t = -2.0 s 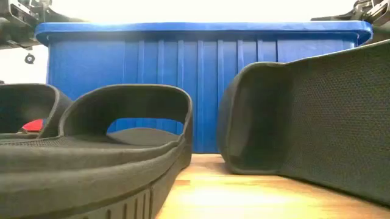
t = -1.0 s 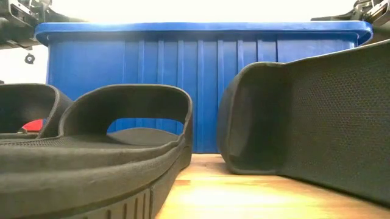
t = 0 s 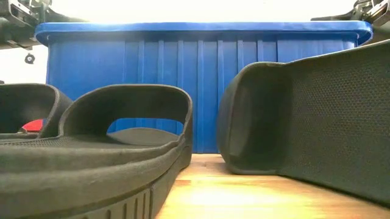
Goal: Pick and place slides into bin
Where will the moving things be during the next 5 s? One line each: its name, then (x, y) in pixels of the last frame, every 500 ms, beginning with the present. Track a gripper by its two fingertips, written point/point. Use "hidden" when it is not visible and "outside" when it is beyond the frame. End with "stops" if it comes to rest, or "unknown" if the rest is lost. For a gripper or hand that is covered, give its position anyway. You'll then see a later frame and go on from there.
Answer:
left gripper: (89, 22)/(85, 23) (89, 22)/(85, 23) (89, 22)/(85, 23) (85, 33)/(79, 35) outside outside outside outside outside outside outside
right gripper: (311, 19)/(315, 20) (311, 19)/(315, 20) (311, 19)/(315, 19) (332, 29)/(336, 30) outside outside outside outside outside outside outside

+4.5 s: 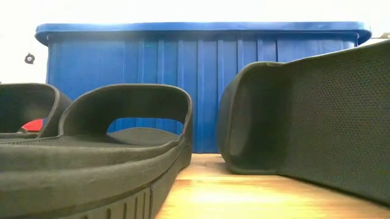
black slide sandal: (311, 120) (311, 120) (311, 120) (311, 120) (311, 120) (311, 120) (311, 120) (311, 120) (312, 119) (313, 116) (312, 109)
right gripper: outside outside outside outside outside outside (207, 24)/(233, 22) (216, 60)/(249, 79) (215, 72)/(247, 92) (222, 85)/(248, 100) (230, 90)/(247, 100)

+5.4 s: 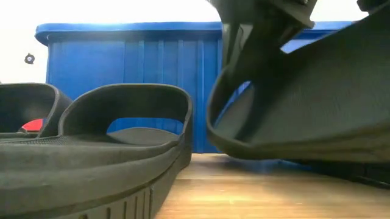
black slide sandal: (308, 97) (285, 47) hidden hidden hidden hidden hidden (197, 12) (219, 16) hidden hidden
right gripper: (226, 74)/(236, 82) (214, 21)/(224, 27) outside outside outside outside outside outside (224, 15)/(228, 19) (232, 28)/(236, 33) (248, 42)/(252, 46)

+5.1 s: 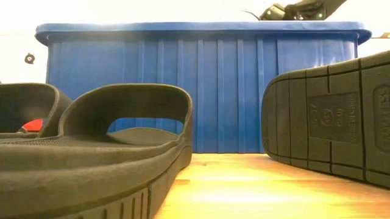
right gripper: (251, 44)/(256, 47) (261, 52)/(266, 55) (264, 54)/(269, 57) (265, 55)/(270, 58) (256, 50)/(262, 54) (239, 53)/(250, 56) outside outside outside outside outside

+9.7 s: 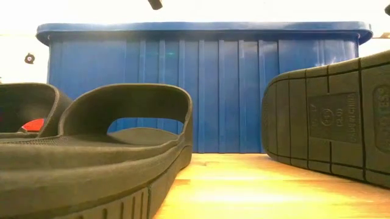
black slide sandal: (331, 119) (322, 83) (313, 46) hidden hidden (261, 12) hidden hidden hidden hidden hidden
left gripper: (155, 9)/(161, 7) (155, 9)/(161, 7) (155, 9)/(161, 7) (155, 9)/(161, 8) (153, 8)/(159, 6) (150, 5)/(156, 3) (147, 3)/(153, 1) stops
right gripper: outside outside (305, 17)/(316, 21) outside outside (253, 11)/(260, 13) (246, 45)/(254, 47) (241, 59)/(248, 62) (238, 67)/(245, 69) outside outside

